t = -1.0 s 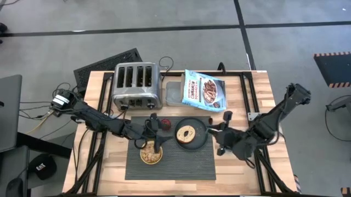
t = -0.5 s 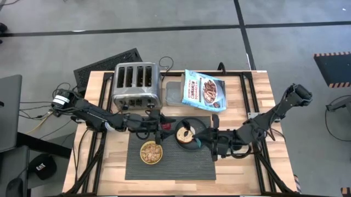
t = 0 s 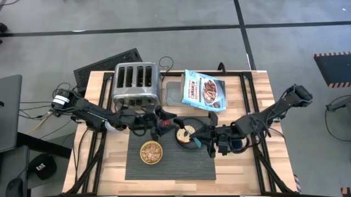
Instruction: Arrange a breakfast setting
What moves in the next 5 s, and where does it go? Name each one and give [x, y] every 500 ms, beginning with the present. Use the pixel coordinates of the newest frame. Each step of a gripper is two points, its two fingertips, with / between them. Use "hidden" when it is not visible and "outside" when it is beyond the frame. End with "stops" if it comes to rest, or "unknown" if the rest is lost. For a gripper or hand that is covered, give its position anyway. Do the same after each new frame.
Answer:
metal spoon with teal handle: [188, 132] [186, 130] [185, 128] [184, 126] [160, 140] [140, 152] [133, 156] [136, 153] [137, 150] [139, 148] [140, 147]
robot's left gripper: [177, 116]/[176, 126] [176, 120]/[176, 124] [176, 120]/[176, 120] [167, 116]/[167, 116] [148, 126]/[148, 126] [131, 135]/[131, 135] [128, 143]/[128, 143] [136, 136]/[136, 136] [138, 132]/[138, 133] [139, 128]/[139, 132] [142, 124]/[142, 129]
robot's right gripper: [191, 138]/[191, 136] [188, 133]/[188, 131] [188, 135]/[188, 132] [201, 138]/[202, 128] [215, 141]/[215, 131] [211, 133]/[213, 124] [208, 131]/[210, 122] [208, 131]/[210, 122] [206, 133]/[208, 124] stops

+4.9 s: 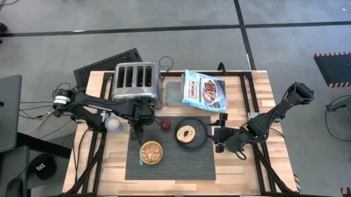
robot's left gripper: [141, 125]/[141, 130] [150, 117]/[150, 122] [144, 114]/[144, 116] [139, 114]/[139, 114] [138, 114]/[138, 114] [136, 114]/[136, 114] [136, 114]/[136, 114] [136, 118]/[136, 118] stops
robot's right gripper: [205, 134]/[207, 125] [204, 132]/[206, 123] [212, 121]/[212, 121] [224, 120]/[224, 120] [224, 119]/[224, 119] [223, 113]/[223, 112] [222, 111]/[222, 110] [220, 107]/[221, 107] stops

